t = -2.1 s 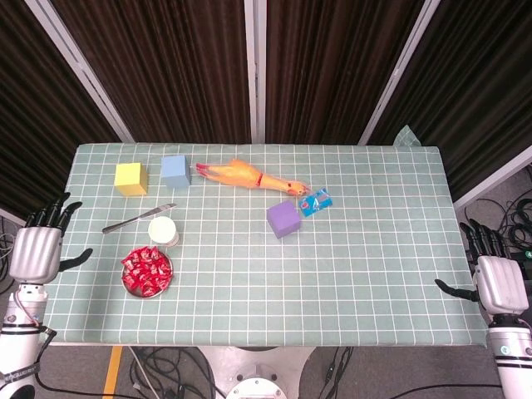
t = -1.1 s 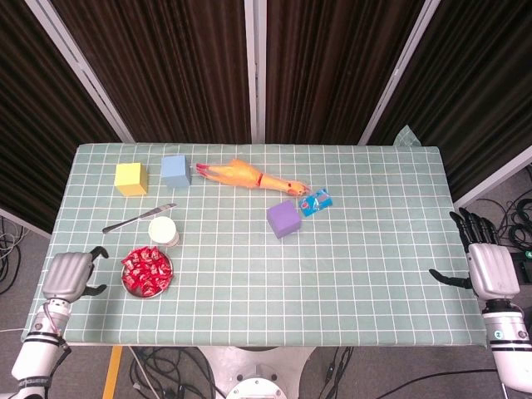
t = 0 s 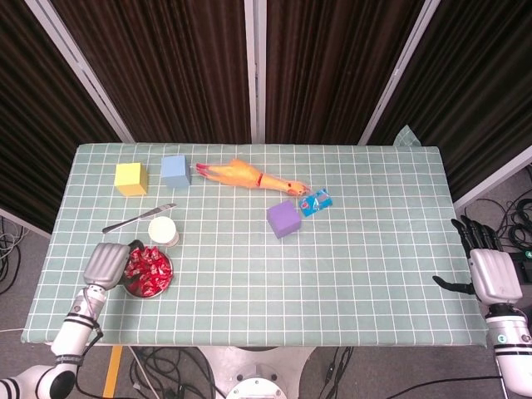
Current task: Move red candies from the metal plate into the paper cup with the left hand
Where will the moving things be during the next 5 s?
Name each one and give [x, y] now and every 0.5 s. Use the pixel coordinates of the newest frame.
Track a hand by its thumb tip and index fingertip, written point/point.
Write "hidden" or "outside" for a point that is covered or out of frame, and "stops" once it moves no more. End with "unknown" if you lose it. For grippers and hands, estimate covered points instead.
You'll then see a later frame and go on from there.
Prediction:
red wrapped candy: [139, 256] [139, 256] [139, 256] [141, 257] [142, 258] [141, 258] [141, 242] [148, 228] [158, 229] [165, 233] [166, 234]
left robot hand: [139, 275]/[143, 250] [144, 271]/[146, 250] [147, 270]/[149, 253] [148, 267]/[148, 254] [147, 265]/[145, 255] [145, 265]/[143, 255] [139, 247]/[138, 239] [143, 231]/[143, 224] [145, 237]/[145, 228] [137, 251]/[139, 238] [124, 275]/[130, 254]

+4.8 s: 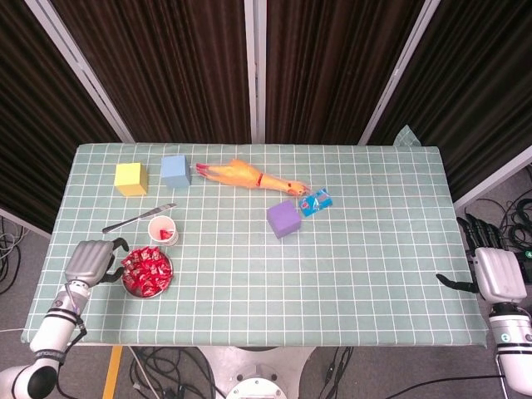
left robot hand: [123, 268]/[128, 250] [127, 287]/[135, 263] [131, 288]/[131, 268] [134, 286]/[133, 268] [129, 263]/[127, 245] [128, 258]/[125, 242] [132, 260]/[129, 244] [135, 263]/[132, 247] [138, 264]/[134, 249] stops

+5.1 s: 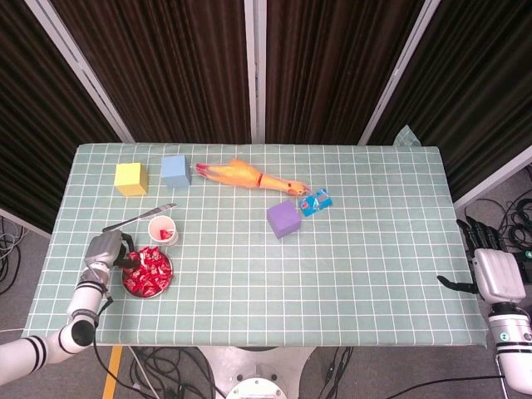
red wrapped candy: [135, 255] [131, 254] [139, 233] [160, 227] [166, 233] stops
left robot hand: [140, 262]/[132, 252] [136, 258]/[130, 250] [144, 237]/[137, 229] [164, 232]/[159, 221] [163, 240]/[159, 222] [135, 255]/[129, 238] [123, 270]/[116, 255] [128, 273]/[123, 257] [130, 273]/[125, 259] stops

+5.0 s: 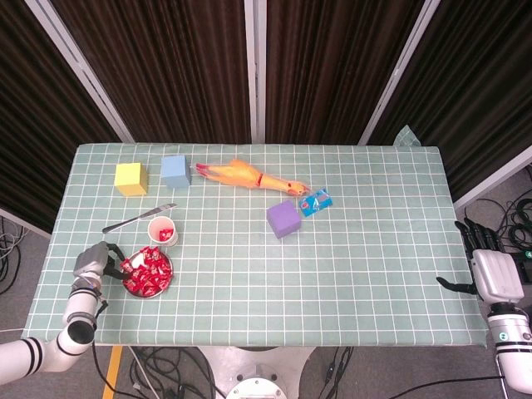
red wrapped candy: [127, 266] [128, 264] [129, 264] [128, 264] [128, 260] [136, 247] [155, 230] [163, 227] stops
left robot hand: [131, 274]/[125, 262] [133, 271]/[128, 259] [133, 272]/[127, 259] [134, 270]/[126, 261] [133, 264]/[125, 257] [139, 251]/[132, 243] [158, 234]/[152, 226] [163, 232]/[158, 219] [143, 261]/[139, 244] [141, 286]/[139, 264] [153, 284]/[153, 265]

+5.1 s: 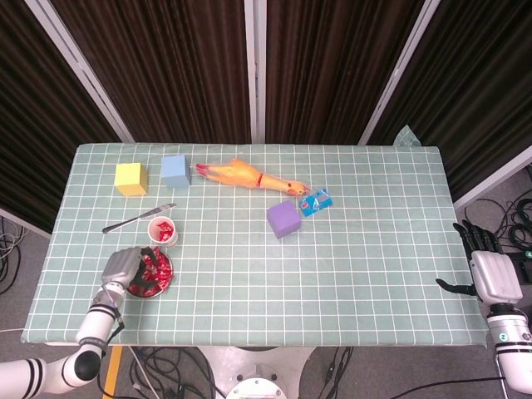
red wrapped candy: [163, 273] [163, 273] [163, 273] [165, 271] [166, 269] [165, 271] [164, 270] [158, 258] [150, 240] [159, 233] [166, 231]
left robot hand: [155, 283]/[156, 264] [158, 282]/[158, 266] [163, 281]/[163, 266] [165, 278]/[165, 265] [166, 275]/[166, 264] [167, 277]/[165, 266] [167, 276]/[163, 264] [162, 263]/[157, 252] [152, 245]/[147, 234] [158, 236]/[154, 223] [156, 242]/[154, 222]

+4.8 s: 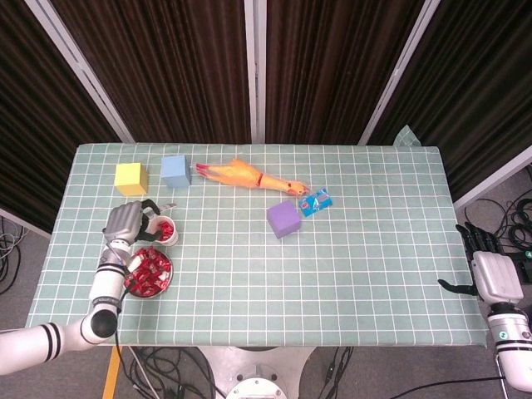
red wrapped candy: [143, 273] [143, 273] [143, 273] [143, 273] [143, 273] [143, 273] [142, 272] [141, 270] [140, 265] [146, 241] [162, 226]
left robot hand: [160, 233]/[159, 214] [149, 255]/[146, 235] [140, 278]/[139, 259] [145, 281]/[142, 263] [145, 280]/[140, 263] [146, 280]/[141, 265] [147, 279]/[140, 266] [146, 276]/[139, 265] [142, 273]/[137, 259] [150, 246]/[145, 234] [166, 232]/[162, 219]

